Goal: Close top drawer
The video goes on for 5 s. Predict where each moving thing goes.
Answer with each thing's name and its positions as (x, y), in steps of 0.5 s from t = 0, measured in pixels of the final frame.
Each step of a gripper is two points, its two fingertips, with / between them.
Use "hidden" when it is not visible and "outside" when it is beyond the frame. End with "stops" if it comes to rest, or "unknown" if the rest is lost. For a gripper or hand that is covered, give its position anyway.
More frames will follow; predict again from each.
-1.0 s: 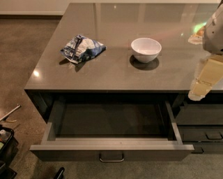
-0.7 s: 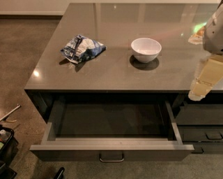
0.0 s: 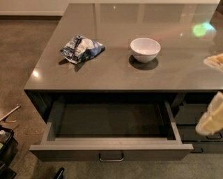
dark gray drawer with metal handle: (112, 129) (112, 129) (112, 129) (112, 129) (112, 129) (112, 129) (112, 129) (112, 128) (112, 123) (112, 115) (112, 110)
robot gripper with tan fingers: (204, 62)/(199, 131) (191, 100)/(184, 155) (178, 138)/(170, 178) (169, 158)/(172, 177) (163, 169)/(161, 175) (155, 175)/(155, 178) (144, 170)/(144, 172) (133, 156)/(133, 158) (126, 148)/(126, 150) (121, 141)/(121, 144) (116, 136)/(115, 138)

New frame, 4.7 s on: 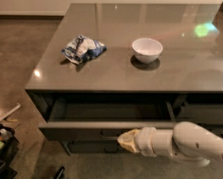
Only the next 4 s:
dark gray drawer with metal handle: (113, 113) (112, 109) (112, 106) (112, 103) (112, 100) stops
robot gripper with tan fingers: (118, 138)/(118, 140) (114, 135)/(114, 137) (113, 131)/(112, 133) (111, 127)/(111, 129) (110, 123)/(110, 125) (113, 123)/(113, 125) (120, 126)/(118, 131) (130, 131)/(123, 139) (140, 136)/(129, 148)

